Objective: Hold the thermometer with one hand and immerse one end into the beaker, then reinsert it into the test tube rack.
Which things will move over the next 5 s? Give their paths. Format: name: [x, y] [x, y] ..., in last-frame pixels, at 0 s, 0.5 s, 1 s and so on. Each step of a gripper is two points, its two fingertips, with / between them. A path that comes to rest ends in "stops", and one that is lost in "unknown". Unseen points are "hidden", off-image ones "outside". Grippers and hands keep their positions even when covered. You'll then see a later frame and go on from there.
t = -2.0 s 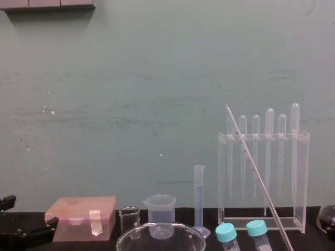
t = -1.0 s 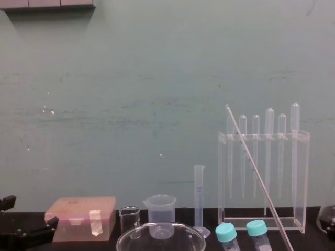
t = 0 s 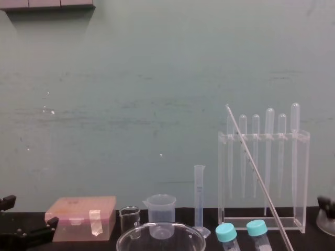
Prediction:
glass thermometer: [261, 183] [261, 183] [261, 183] [261, 183] [261, 183] [262, 183] [265, 180] [277, 169] [293, 137] [299, 57] [237, 39]
right gripper: [329, 211]/[319, 201] [307, 138]/[310, 139] [248, 141]/[259, 141] [221, 152]/[243, 149] [225, 151]/[242, 149] [231, 150]/[241, 148] [240, 145]/[244, 144] [254, 123]/[257, 123] [275, 74]/[279, 75] outside outside

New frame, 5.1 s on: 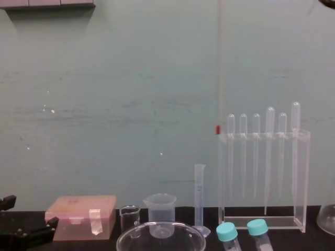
glass thermometer: [221, 39] [147, 86] [145, 113] [143, 139] [141, 165] [142, 165] [143, 164] [144, 164] stops

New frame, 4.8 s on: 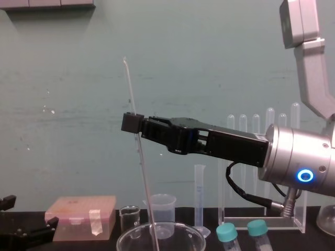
glass thermometer: [143, 166] [143, 167] [144, 168] [145, 168] [145, 168] [146, 165] [150, 147] [163, 99] [233, 93] [278, 115] [293, 136]
right gripper: [124, 122]/[128, 120] [123, 123]/[128, 121] [125, 124]/[130, 122] [125, 125]/[130, 123] [125, 125]/[130, 123] [126, 120]/[131, 118] [130, 93]/[134, 92] [145, 13]/[149, 14] [221, 16]/[225, 17] [264, 48]/[268, 50] [279, 74]/[282, 74]

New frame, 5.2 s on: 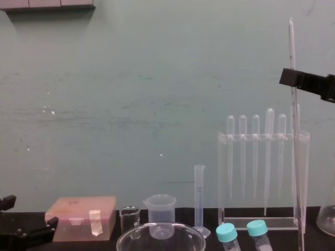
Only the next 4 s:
glass thermometer: [296, 138] [295, 144] [293, 159] [286, 171] [287, 174] [258, 183] stops
right gripper: [282, 76]/[285, 77] [280, 84]/[283, 84] [277, 107]/[281, 106] [268, 129]/[273, 127] [265, 134]/[270, 132] [258, 134]/[270, 130] outside outside outside

